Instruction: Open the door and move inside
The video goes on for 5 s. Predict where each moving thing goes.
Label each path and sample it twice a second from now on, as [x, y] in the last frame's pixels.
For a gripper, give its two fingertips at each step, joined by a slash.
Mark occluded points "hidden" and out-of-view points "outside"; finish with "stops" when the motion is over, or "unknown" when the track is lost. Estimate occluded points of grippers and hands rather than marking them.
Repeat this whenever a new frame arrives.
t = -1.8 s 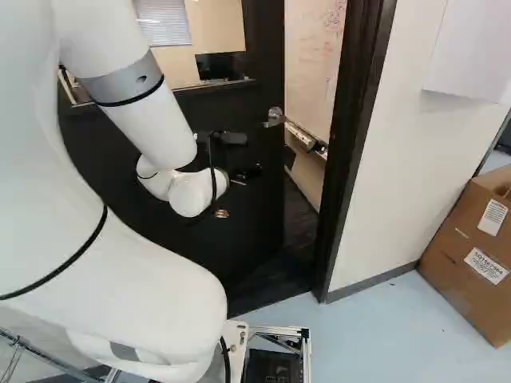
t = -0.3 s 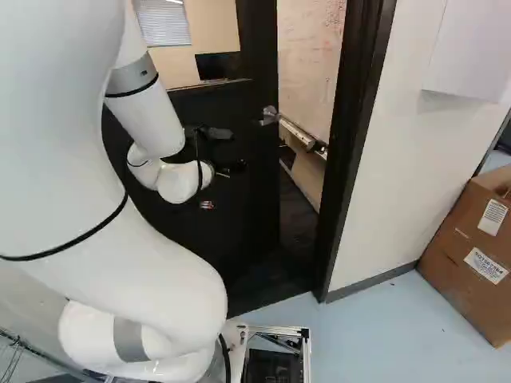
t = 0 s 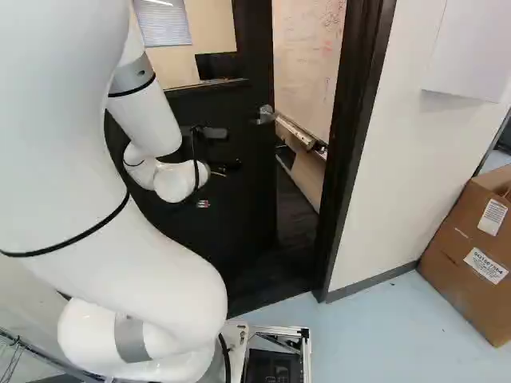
dark door with window: [163, 140] [160, 139] [157, 137] [153, 136] [149, 135] [143, 134] [138, 132] [132, 131] [127, 130] [122, 129] [117, 128]
black robot gripper: [196, 153]/[238, 159] [190, 151]/[230, 156] [184, 148]/[221, 154] [179, 146]/[215, 151] [174, 143]/[209, 149] [168, 142]/[202, 146] [162, 139]/[194, 144] [156, 138]/[188, 142] [151, 136]/[181, 140] [147, 135]/[176, 139] [143, 135]/[171, 139]

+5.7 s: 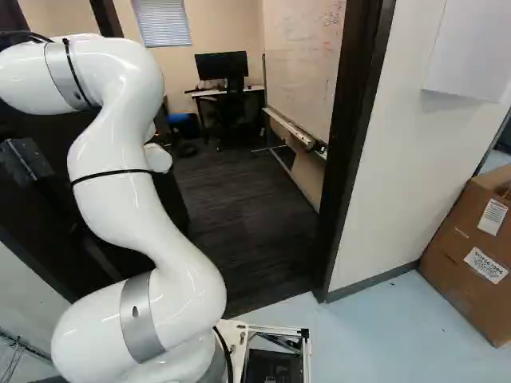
dark door with window: [111, 128] [106, 128] [102, 128] stops
black robot gripper: [137, 135]/[164, 139] [133, 135]/[159, 139] [129, 136]/[155, 140] [126, 137]/[153, 141] [129, 137]/[156, 141] [139, 135]/[167, 139] [146, 134]/[175, 138] [153, 132]/[182, 136] [163, 131]/[195, 135] [176, 132]/[210, 138] [188, 140]/[228, 146]

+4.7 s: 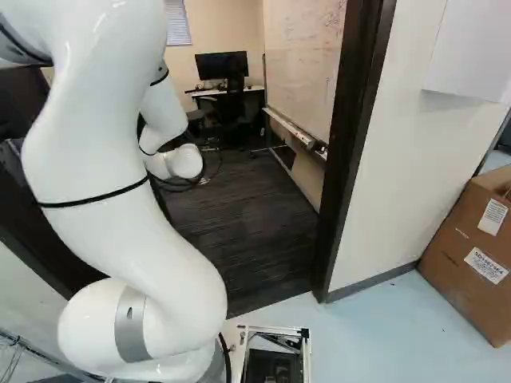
dark door with window: [98, 128] [98, 128] [98, 128] [98, 128] [98, 128] [98, 128] [96, 130] [89, 136] [86, 146] [87, 158] [88, 170]
black robot gripper: [180, 134]/[217, 140] [193, 144]/[236, 150] [199, 157]/[245, 163] [203, 167]/[251, 173] [204, 171]/[254, 178] stops

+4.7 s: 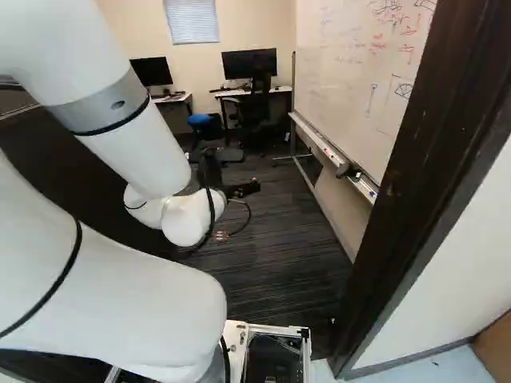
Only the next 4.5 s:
dark door with window: [88, 164] [88, 175] [87, 186] [85, 196] [76, 208] [64, 221] [46, 238] [28, 263] [21, 308] [16, 343]

